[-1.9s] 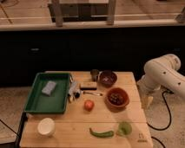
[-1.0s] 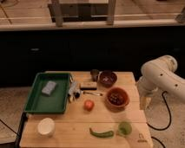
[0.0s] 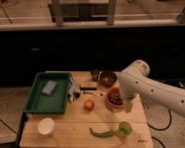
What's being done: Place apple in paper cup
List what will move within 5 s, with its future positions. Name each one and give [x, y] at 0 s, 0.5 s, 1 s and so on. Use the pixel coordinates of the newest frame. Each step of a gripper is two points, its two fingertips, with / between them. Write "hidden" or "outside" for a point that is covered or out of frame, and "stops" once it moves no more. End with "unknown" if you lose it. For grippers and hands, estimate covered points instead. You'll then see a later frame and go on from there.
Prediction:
robot's right gripper: [127, 111]/[120, 90] [121, 111]/[114, 91] [115, 112]/[106, 92] [110, 111]/[101, 92] [106, 111]/[95, 92] [103, 109]/[92, 92] [102, 108]/[90, 91] [101, 107]/[89, 91] [100, 107]/[88, 92] [99, 108]/[88, 93] [99, 109]/[88, 94]

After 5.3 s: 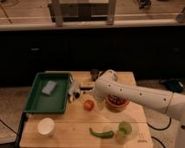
robot's right gripper: [99, 110]/[87, 95] [99, 110]/[87, 96] [99, 110]/[86, 96] [99, 110]/[86, 97] [99, 110]/[86, 97] [99, 110]/[86, 97] [99, 110]/[85, 97] stops

